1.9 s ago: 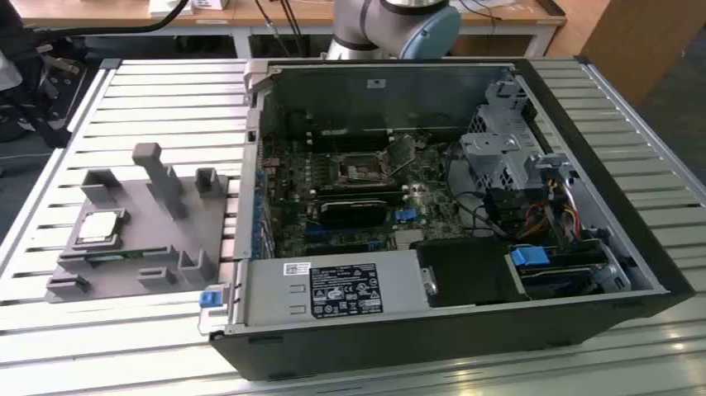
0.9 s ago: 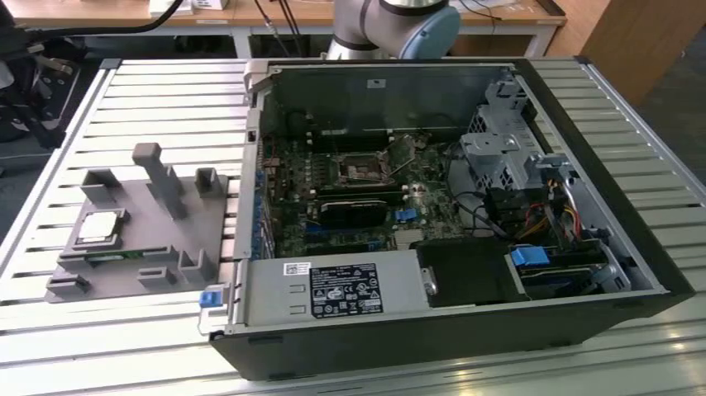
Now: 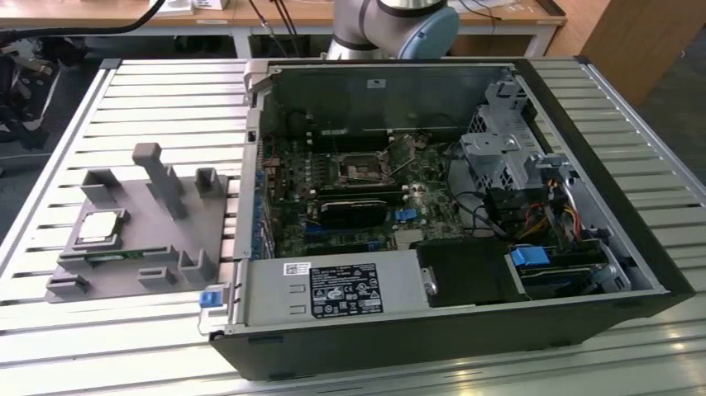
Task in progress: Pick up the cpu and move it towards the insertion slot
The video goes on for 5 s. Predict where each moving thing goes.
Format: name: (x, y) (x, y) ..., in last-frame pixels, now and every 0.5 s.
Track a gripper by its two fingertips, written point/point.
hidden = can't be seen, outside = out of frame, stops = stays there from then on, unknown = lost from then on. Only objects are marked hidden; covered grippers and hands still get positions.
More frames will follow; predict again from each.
gripper: (42, 156)/(41, 156) (41, 157)/(40, 157) (52, 158)/(33, 159) (61, 159)/(25, 161) (70, 159)/(17, 162) (71, 160)/(18, 163) (72, 162)/(19, 165) (73, 163)/(20, 166) stops

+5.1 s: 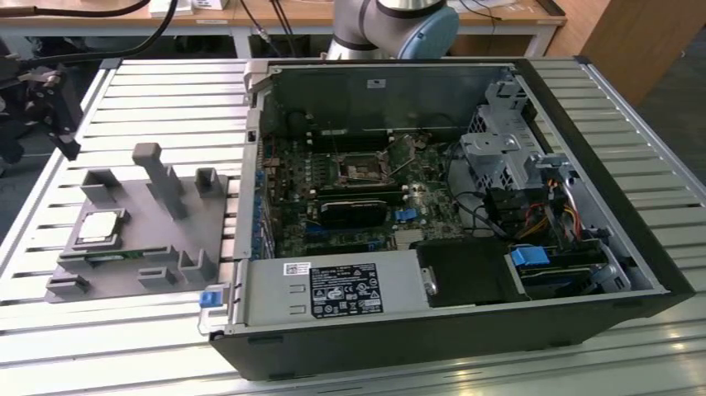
gripper: (76, 167)/(24, 170) (77, 168)/(26, 171) (78, 170)/(27, 173) (80, 172)/(29, 175) (81, 173)/(31, 177) (83, 175)/(32, 178) (87, 175)/(28, 179) stops

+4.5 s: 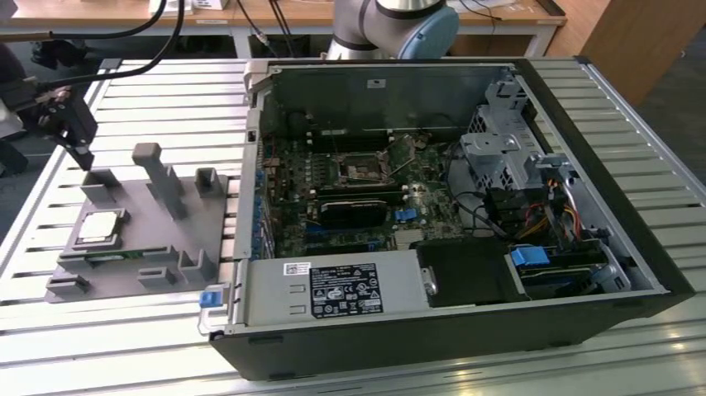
gripper: (89, 176)/(29, 180) (90, 178)/(29, 182) (91, 181)/(30, 185) (91, 183)/(31, 187) (93, 186)/(34, 190) (95, 188)/(36, 192) (96, 190)/(38, 194) (98, 191)/(39, 196) (99, 193)/(41, 197) (100, 194)/(42, 198) (103, 198)/(46, 202)

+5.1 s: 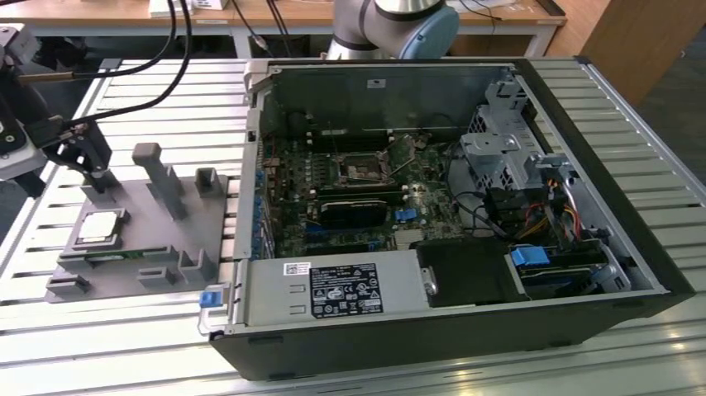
gripper: (103, 198)/(46, 203) (105, 201)/(49, 205) (106, 202)/(50, 207) (108, 204)/(52, 208) (109, 205)/(54, 210) (110, 207)/(55, 211) (111, 208)/(56, 212) (113, 210)/(58, 214) stops

